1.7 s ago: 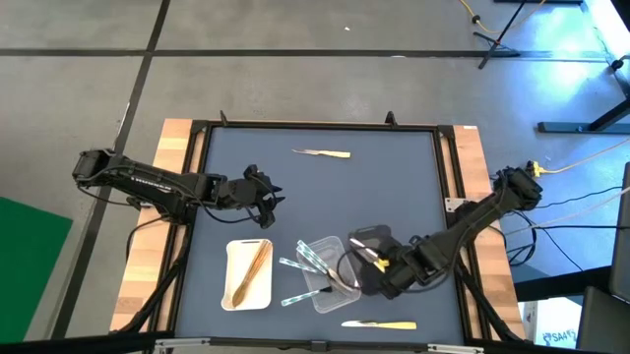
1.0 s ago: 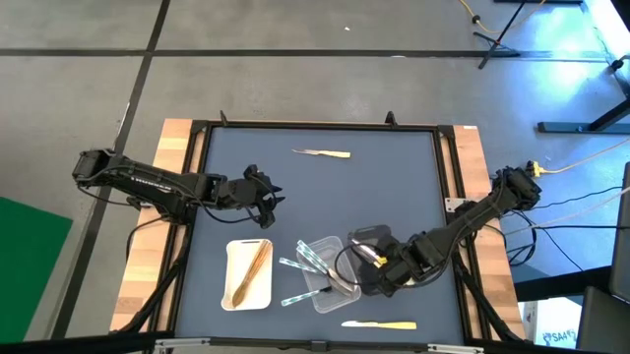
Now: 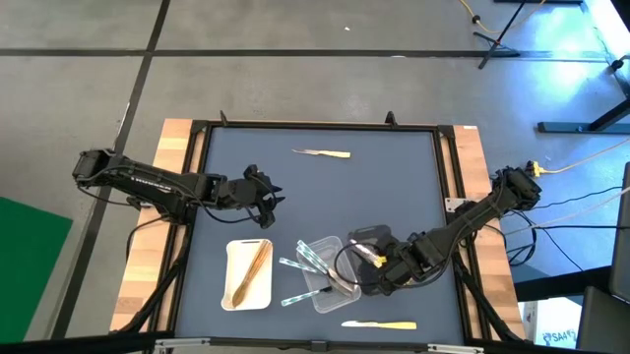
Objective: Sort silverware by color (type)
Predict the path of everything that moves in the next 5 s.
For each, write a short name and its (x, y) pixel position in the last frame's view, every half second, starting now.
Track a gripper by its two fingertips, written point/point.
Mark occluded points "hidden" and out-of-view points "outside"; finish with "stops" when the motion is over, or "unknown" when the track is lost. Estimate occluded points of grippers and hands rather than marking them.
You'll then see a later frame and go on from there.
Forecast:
robot's left gripper: (283, 191)/(285, 198) (283, 190)/(285, 198) (283, 191)/(285, 198) (283, 190)/(285, 198) (283, 190)/(285, 198) (283, 190)/(285, 198) (283, 191)/(285, 198) (283, 190)/(285, 198) (283, 191)/(285, 198) (278, 187)/(280, 195) (247, 180)/(247, 189)
robot's right gripper: (388, 270)/(393, 264) (387, 271)/(394, 263) (387, 271)/(394, 263) (393, 286)/(398, 277) (408, 342)/(409, 330) (405, 344)/(405, 331) (401, 336)/(401, 324) (401, 328)/(401, 317) (401, 328)/(401, 317) (401, 326)/(401, 319) (403, 326)/(403, 322)

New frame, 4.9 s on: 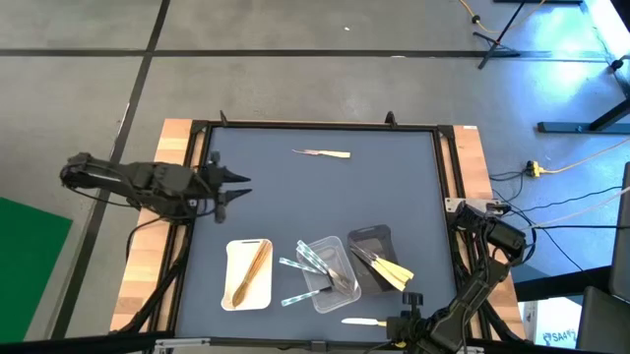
yellow-handled knife: (379, 324) (385, 328) (390, 332) (390, 330) (378, 298) (384, 263) (381, 258) (380, 254) (378, 255) (382, 261) (380, 261)
robot's left gripper: (253, 181)/(254, 190) (233, 178)/(234, 187) (243, 189)/(243, 197) (248, 193)/(249, 201) stops
robot's right gripper: (403, 326)/(403, 322) (404, 328)/(404, 324) (413, 335)/(413, 330) (423, 340)/(423, 335) (405, 308)/(406, 304) (424, 275)/(426, 271) (401, 273)/(404, 271) (394, 268)/(396, 266) (396, 271)/(399, 268) (404, 279)/(406, 276) (400, 279)/(402, 276)

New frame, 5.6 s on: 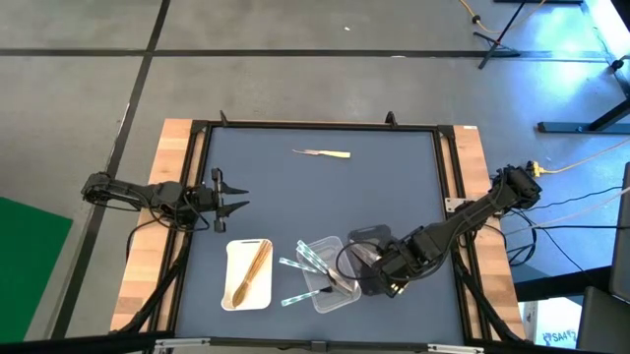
robot's right gripper: (397, 279)/(403, 272) (400, 279)/(407, 271) (404, 268)/(411, 260) (401, 240)/(408, 231) (387, 201)/(393, 192) (368, 166)/(372, 156) (353, 143)/(357, 134) (341, 147)/(344, 138) (339, 157)/(341, 149) stops

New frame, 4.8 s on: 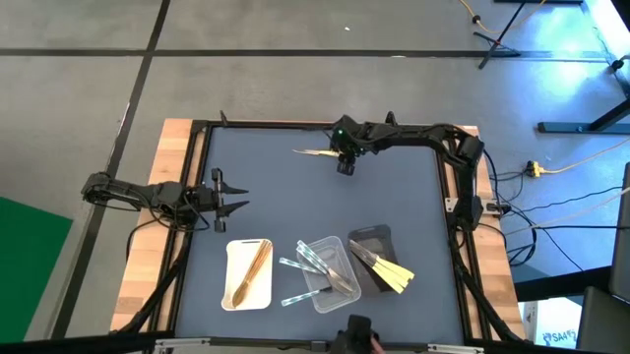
yellow-handled knife: (322, 152) (321, 152) (321, 152) (322, 151) (325, 151) (329, 157) (330, 172) (341, 201) (357, 229) (372, 251) (380, 259)
robot's right gripper: (340, 157)/(342, 149) (339, 160)/(341, 152) (339, 160)/(341, 153) (340, 158)/(340, 156) (341, 157)/(341, 155) (346, 160)/(347, 158) (349, 174)/(350, 171) (363, 205)/(364, 202) (388, 241)/(389, 237) (402, 265)/(403, 262) (412, 277)/(413, 274)

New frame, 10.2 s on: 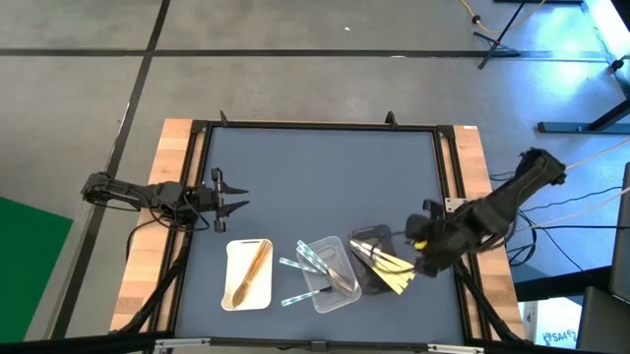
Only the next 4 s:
robot's right gripper: (406, 245)/(406, 242) (418, 196)/(418, 192) (420, 185)/(420, 182) (424, 188)/(424, 185) (422, 187)/(422, 186) (404, 194)/(404, 194) (394, 201)/(394, 201) stops

